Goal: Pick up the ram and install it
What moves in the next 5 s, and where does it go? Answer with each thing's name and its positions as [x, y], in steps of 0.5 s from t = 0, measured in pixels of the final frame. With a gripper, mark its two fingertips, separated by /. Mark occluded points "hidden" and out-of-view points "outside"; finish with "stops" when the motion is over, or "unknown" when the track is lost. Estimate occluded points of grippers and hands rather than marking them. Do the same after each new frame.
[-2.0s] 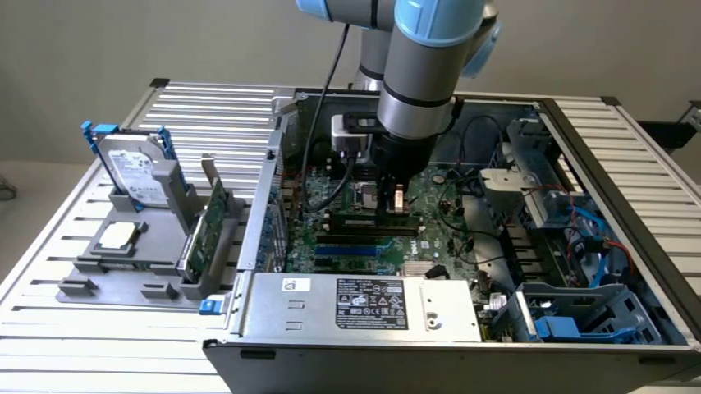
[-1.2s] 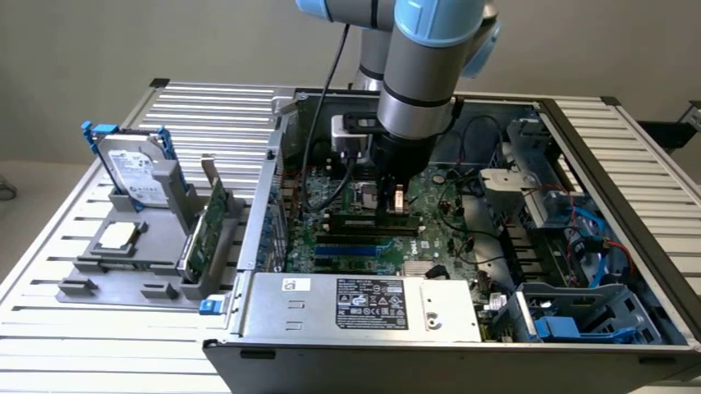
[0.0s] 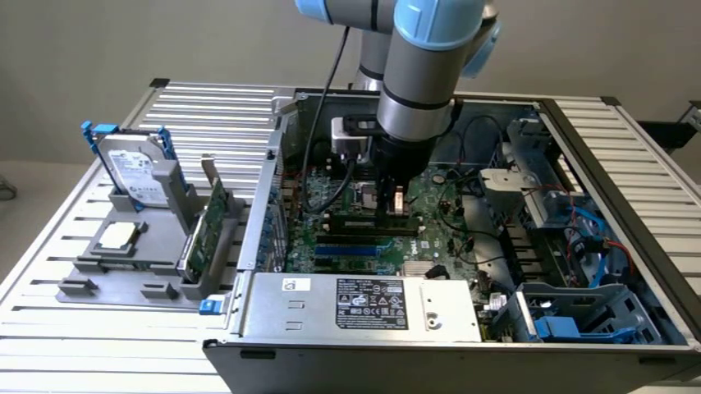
gripper: [380, 220]/[380, 223] [380, 221]/[380, 223] [380, 220]/[380, 224] [378, 214]/[380, 226] [377, 208]/[379, 220] [378, 209]/[379, 216] [379, 212]/[379, 212] [379, 212]/[379, 212] [379, 212]/[379, 212] [377, 212]/[377, 212] [368, 213]/[368, 213]

